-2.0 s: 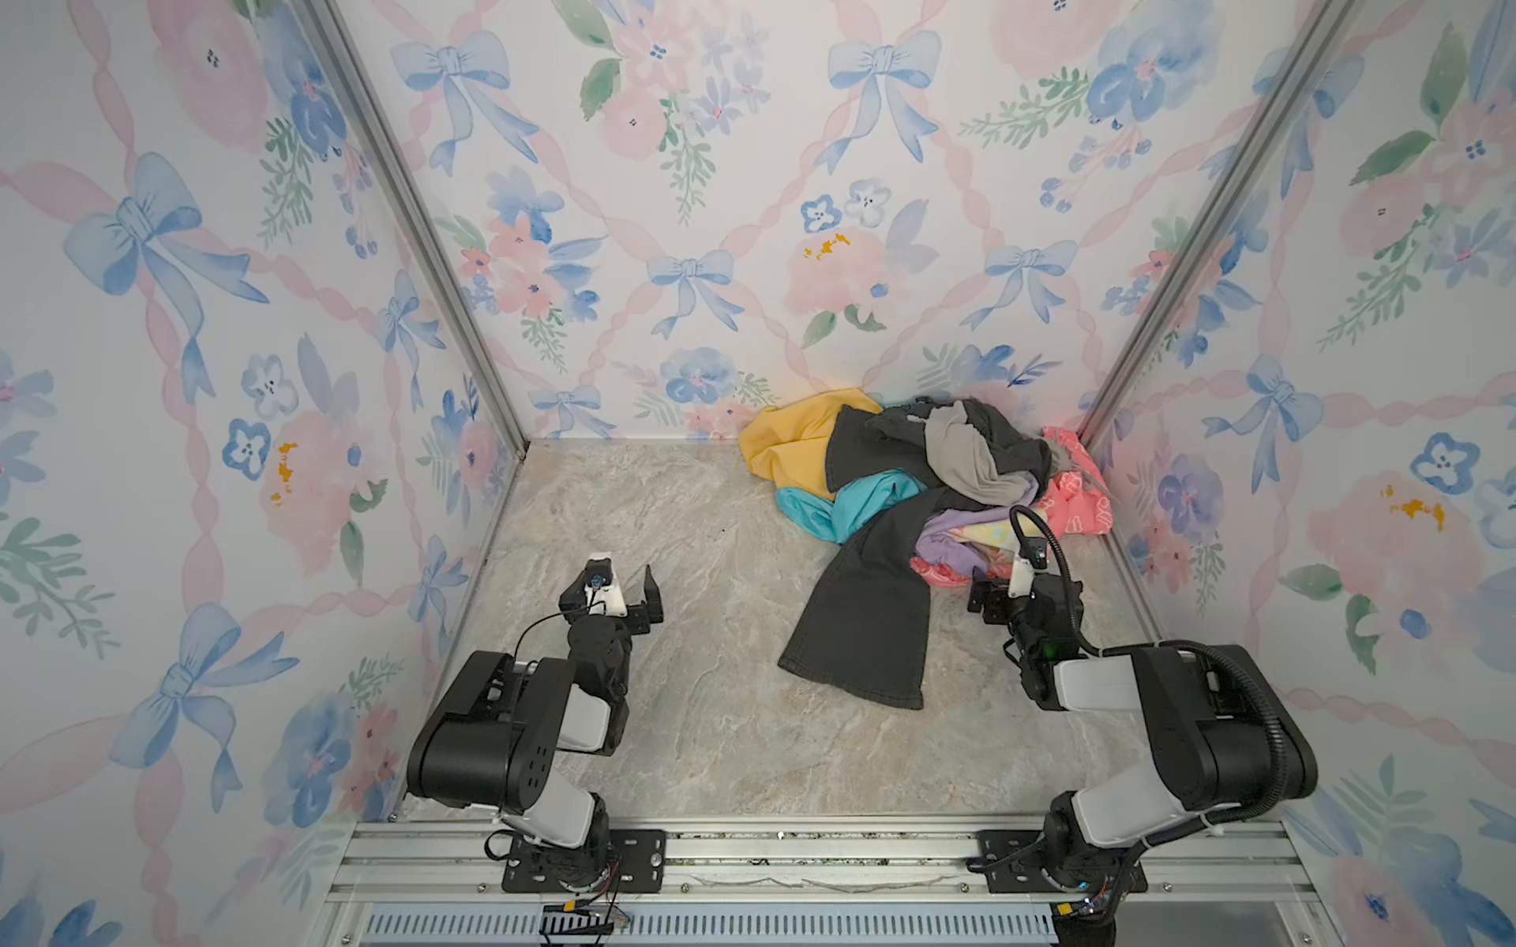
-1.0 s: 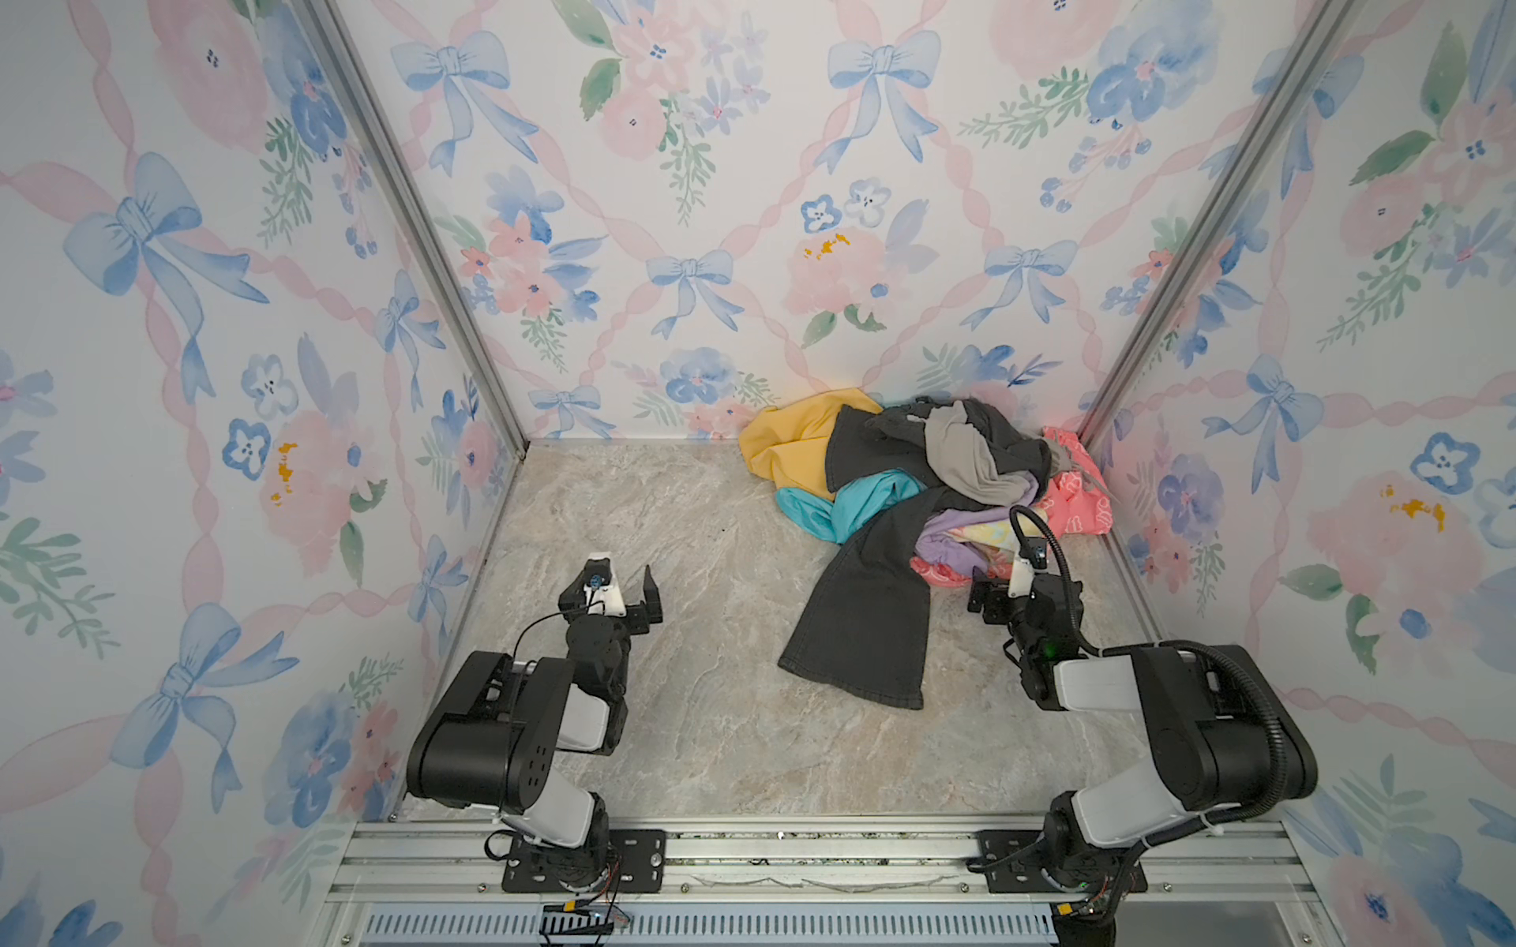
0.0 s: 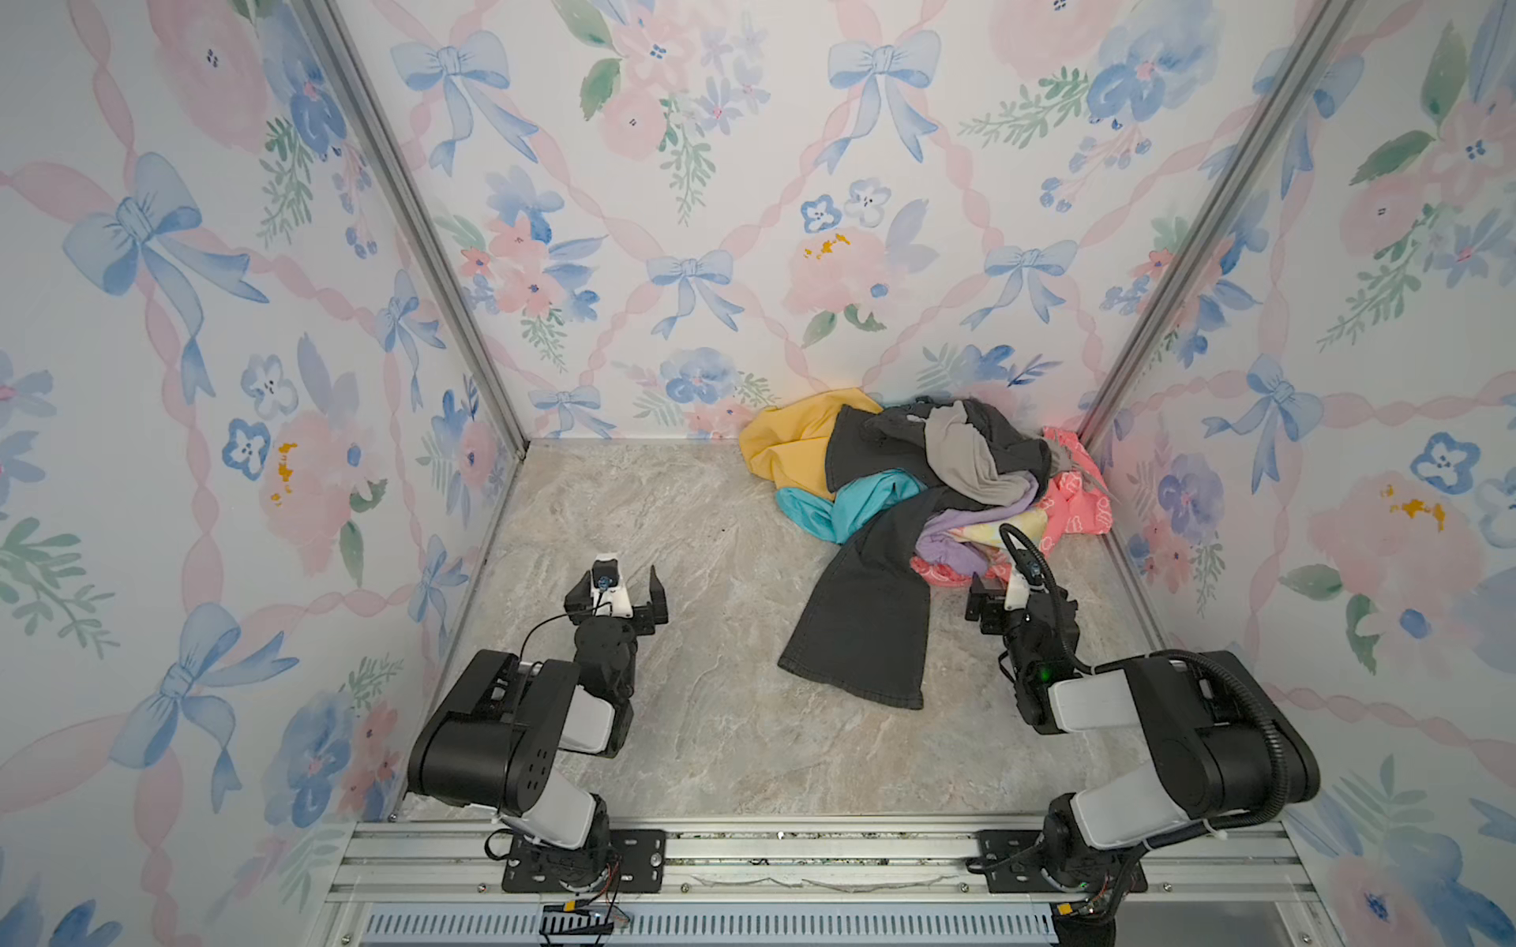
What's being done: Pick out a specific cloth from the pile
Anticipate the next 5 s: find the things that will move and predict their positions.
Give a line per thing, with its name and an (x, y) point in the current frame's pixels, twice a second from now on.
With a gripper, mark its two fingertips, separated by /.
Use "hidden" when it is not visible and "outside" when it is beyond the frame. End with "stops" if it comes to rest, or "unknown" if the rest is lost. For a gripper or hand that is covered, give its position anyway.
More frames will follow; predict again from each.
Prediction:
left gripper: (587, 568)/(654, 563) (599, 555)/(665, 552) (622, 526)/(691, 524) (686, 524)/(747, 534) (755, 555)/(806, 587) (819, 583)/(858, 635) (846, 618)/(878, 670) (862, 637)/(888, 691) stops
right gripper: (974, 578)/(1038, 571) (1000, 569)/(1062, 562) (1019, 571)/(1081, 565) (1025, 571)/(1082, 565) (1038, 574)/(1079, 557) (1059, 577)/(1083, 555) (1072, 586)/(1070, 558) (1066, 594)/(1068, 549) (1052, 575)/(1057, 535) (1051, 565)/(1053, 526) (1049, 559)/(1049, 521)

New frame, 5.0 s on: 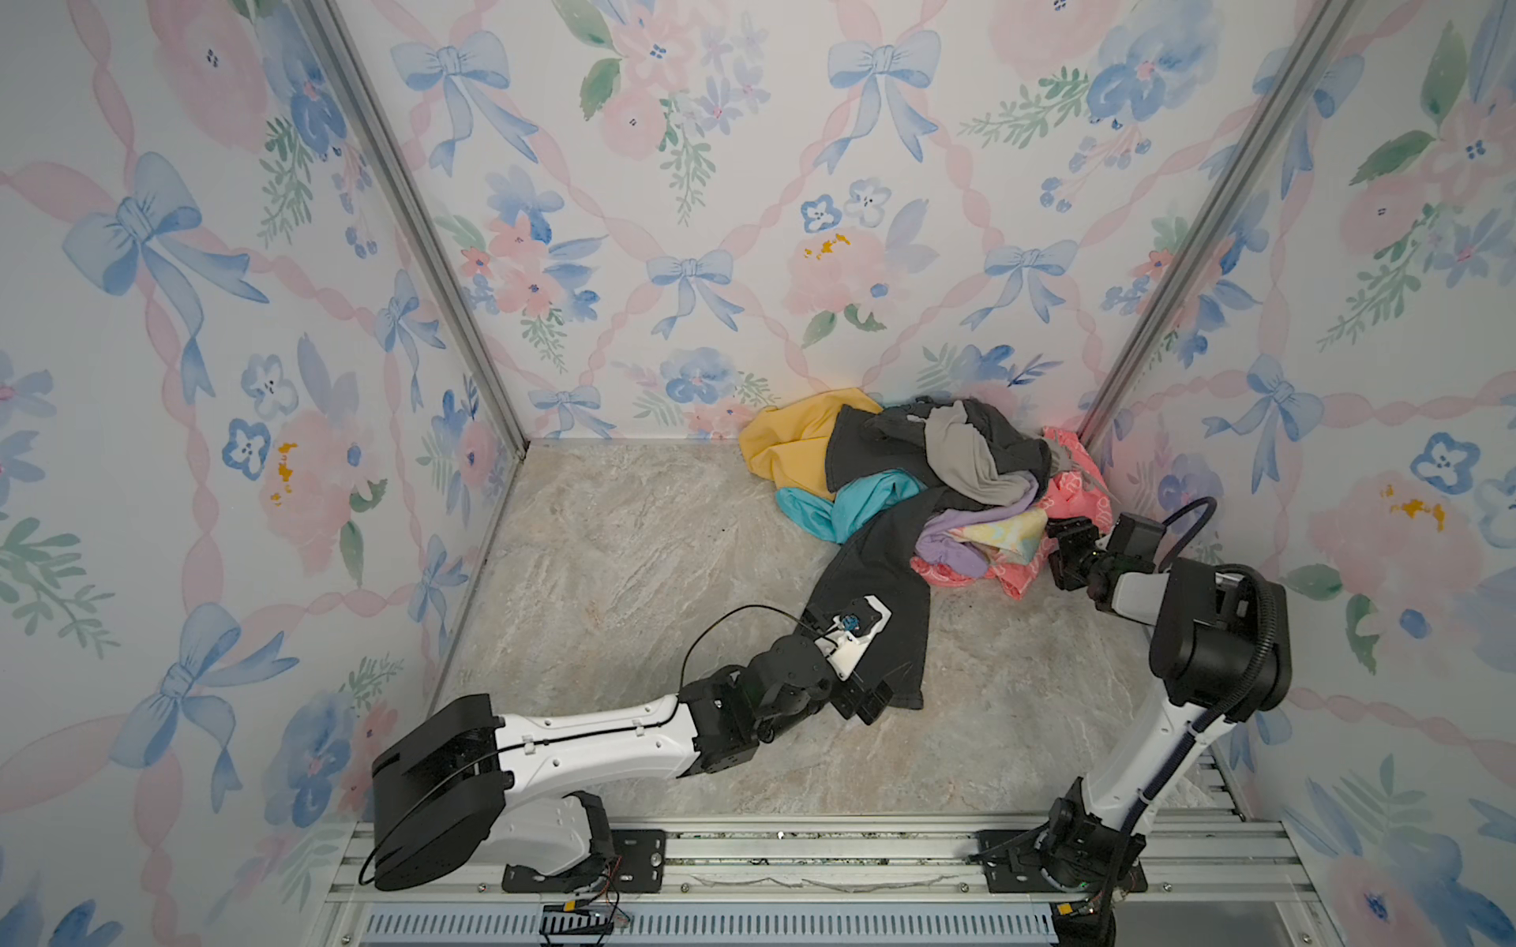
pink patterned cloth: (1042, 511) (1042, 511) (1043, 514) (1044, 524) (1063, 517) (1094, 503) (1125, 418) (1046, 404) (991, 451) (984, 462) (974, 472)
teal cloth: (846, 504) (846, 504) (849, 506) (861, 513) (864, 514) (867, 516) stops
lavender cloth: (959, 537) (959, 537) (963, 538) (979, 540) (979, 532) (979, 539) (986, 561) stops
pale yellow cloth: (1004, 535) (1004, 535) (1009, 533) (1026, 526) (1024, 515) (1021, 528) (1019, 556) hidden (1038, 566) stops
left gripper: (865, 634)/(891, 689) (865, 634)/(891, 689) (864, 634)/(890, 688) (862, 632)/(888, 687) (860, 630)/(888, 685) (856, 626)/(885, 680) (834, 599)/(870, 646) (836, 558)/(883, 606) (858, 510)/(918, 558) (919, 481)/(983, 530) (936, 453)/(963, 463)
right gripper: (1049, 559)/(1049, 521) (1047, 547)/(1050, 520) (1051, 527)/(1056, 511) (1066, 494)/(1071, 484) (1081, 441)/(1087, 431) (1106, 374)/(1114, 363) (1170, 268)/(1184, 235) (1093, 247)/(1092, 214) (1016, 305)/(1004, 272) (991, 324)/(979, 291) (971, 348)/(959, 316)

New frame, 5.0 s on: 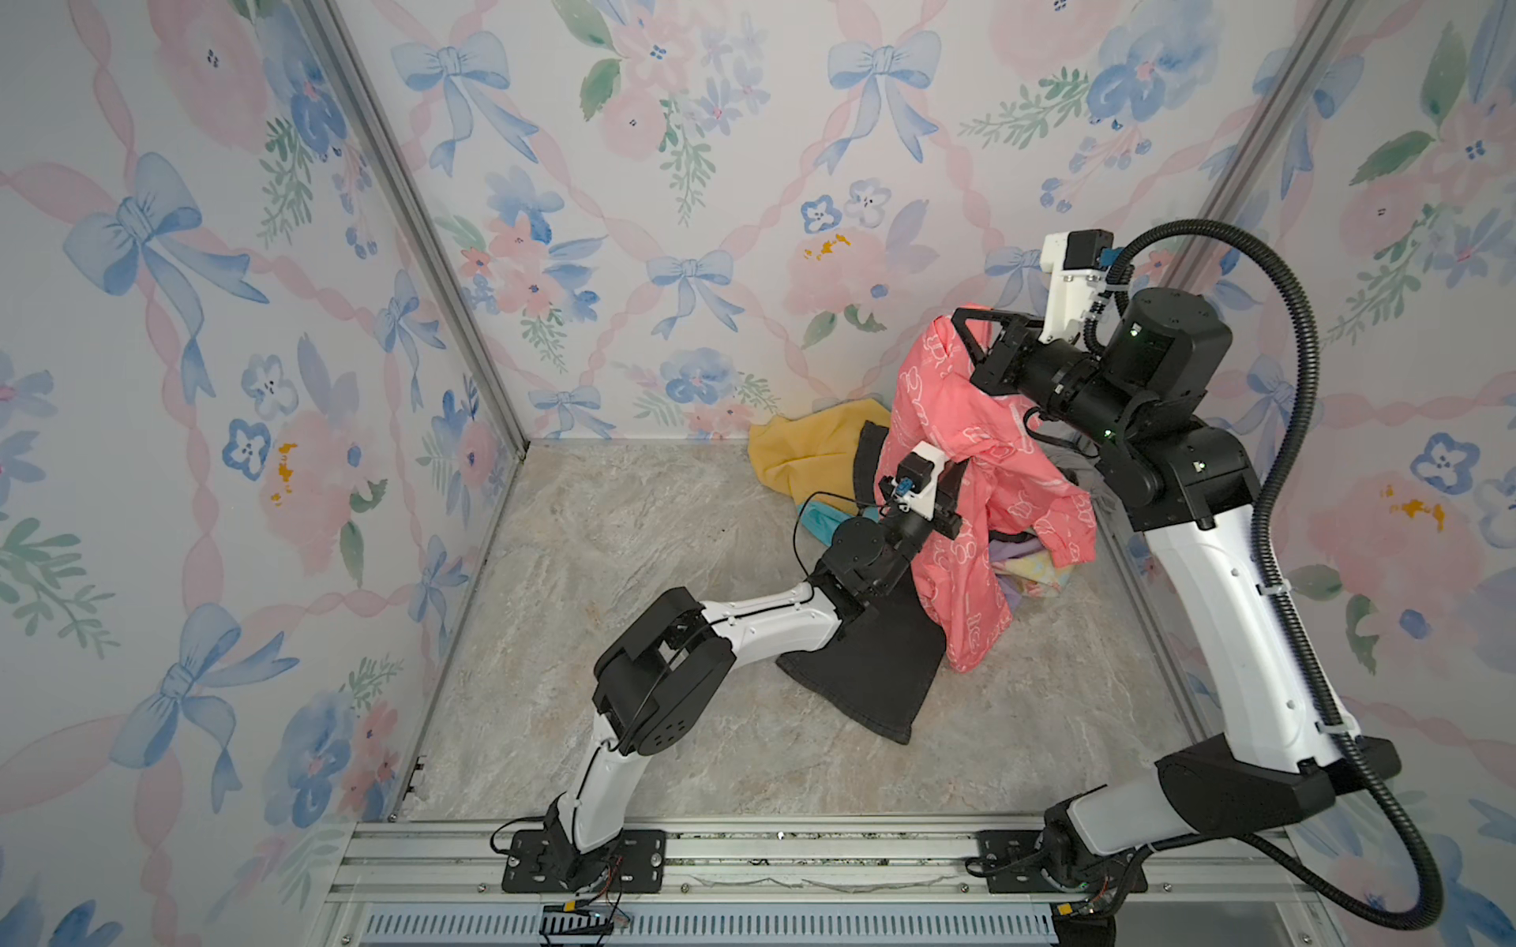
pink patterned cloth: (976, 471) (950, 481) (874, 436) (693, 389) (603, 414) (620, 455) (647, 457) (625, 487) (622, 517) stops
left gripper: (938, 455)/(966, 464) (900, 436)/(914, 450) (847, 347)/(864, 358) (680, 304)/(696, 313) (580, 336)/(596, 343) (586, 375)/(601, 380) (615, 372)/(629, 377) (573, 409)/(587, 413) (572, 432)/(588, 437) (564, 444)/(592, 449) (559, 447)/(605, 450)
right gripper: (969, 343)/(957, 313) (1000, 421)/(988, 372) (971, 485)/(943, 428) (955, 521)/(932, 473) (943, 556)/(924, 514) (943, 568)/(926, 527) (943, 576)/(926, 535) (941, 578)/(924, 537) (935, 585)/(918, 545) (931, 585)/(915, 547) (951, 585)/(937, 540)

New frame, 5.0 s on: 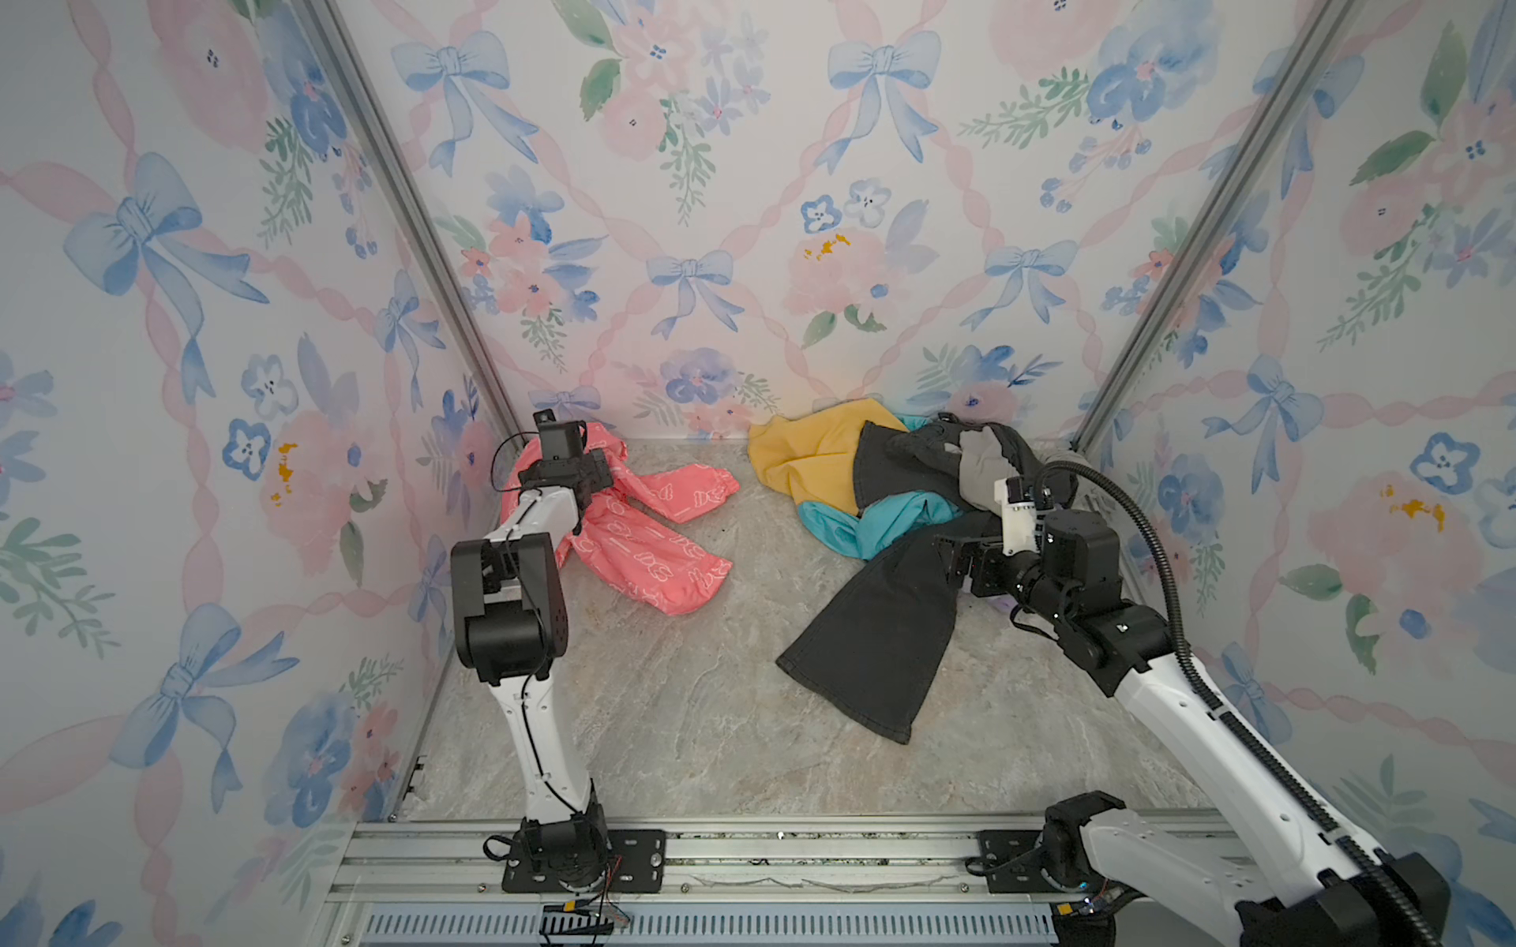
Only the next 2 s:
left gripper: (559, 447)/(606, 450) (550, 488)/(611, 485) (568, 556)/(632, 554) (580, 578)/(647, 575) (576, 568)/(642, 563)
right gripper: (952, 585)/(938, 540) (981, 590)/(985, 542) (997, 616)/(1014, 573) (985, 623)/(1014, 585) (976, 580)/(1038, 566)

